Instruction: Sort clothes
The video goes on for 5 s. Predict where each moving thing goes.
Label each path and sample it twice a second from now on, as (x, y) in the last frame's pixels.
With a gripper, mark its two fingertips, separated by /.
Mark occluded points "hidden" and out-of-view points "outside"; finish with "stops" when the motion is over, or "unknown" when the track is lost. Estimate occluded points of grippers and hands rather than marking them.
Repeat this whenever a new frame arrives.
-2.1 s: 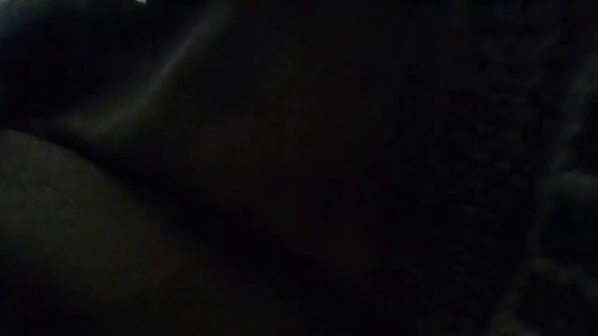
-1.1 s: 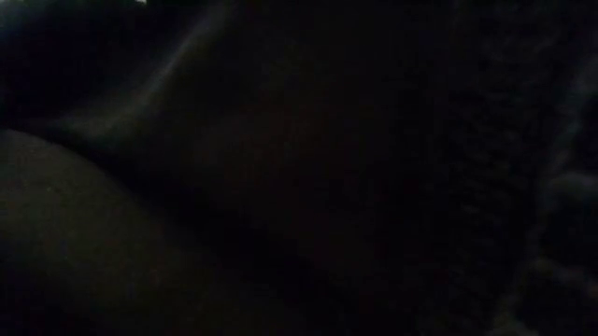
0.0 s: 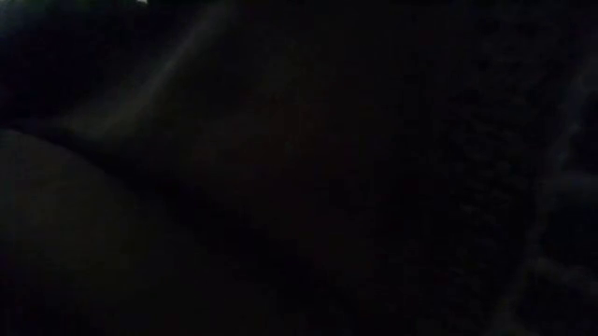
dark garment: (299, 168) (299, 168) (299, 168) (299, 168) (299, 168) (299, 168) (299, 168) (275, 161) (214, 145) (214, 103) (291, 43)

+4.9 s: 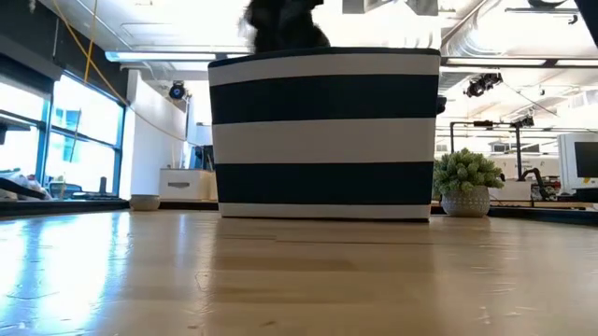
dark garment: (288, 37) (304, 67) hidden hidden hidden hidden hidden hidden hidden hidden hidden
striped fabric basket: (324, 133) (324, 133) (324, 133) (324, 133) (322, 134) (316, 134) (278, 135) (274, 135) stops
left gripper: outside outside outside outside (253, 51)/(264, 40) (237, 102)/(253, 91) (213, 114)/(228, 105) (211, 62)/(221, 55) outside outside outside
right gripper: outside (299, 71)/(305, 74) (271, 91)/(286, 97) (322, 49)/(346, 52) (387, 59)/(405, 69) (401, 100)/(419, 116) (377, 112)/(401, 132) (390, 44)/(405, 60) outside outside outside

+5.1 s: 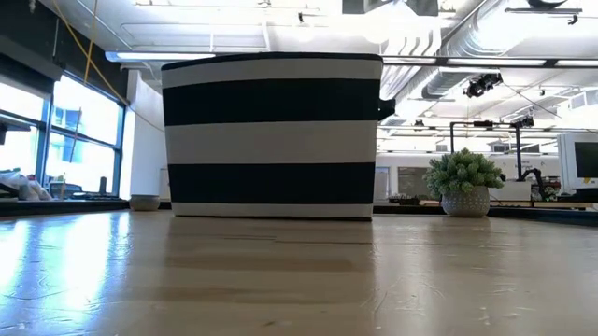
right gripper: outside outside (493, 4)/(491, 23) (499, 16)/(491, 47) (482, 29)/(471, 54) (474, 50)/(465, 71) (468, 68)/(464, 84) (478, 53)/(462, 76) (477, 66)/(462, 87) stops

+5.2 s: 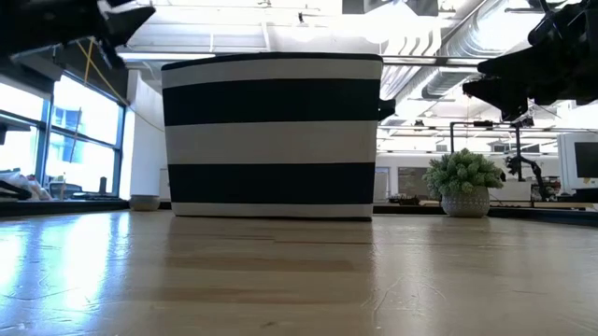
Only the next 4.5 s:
left gripper: (155, 9)/(146, 0) (161, 61)/(158, 46) (161, 78)/(157, 65) (162, 92)/(156, 81) (162, 92)/(156, 81) (162, 92)/(156, 81) (162, 92)/(156, 81) (162, 92)/(157, 81) (148, 79)/(146, 73) (132, 68)/(131, 62)
right gripper: (477, 66)/(462, 87) (477, 66)/(462, 87) (477, 66)/(462, 87) (476, 66)/(462, 87) (476, 67)/(463, 86) (479, 68)/(471, 82) (483, 68)/(479, 77) stops

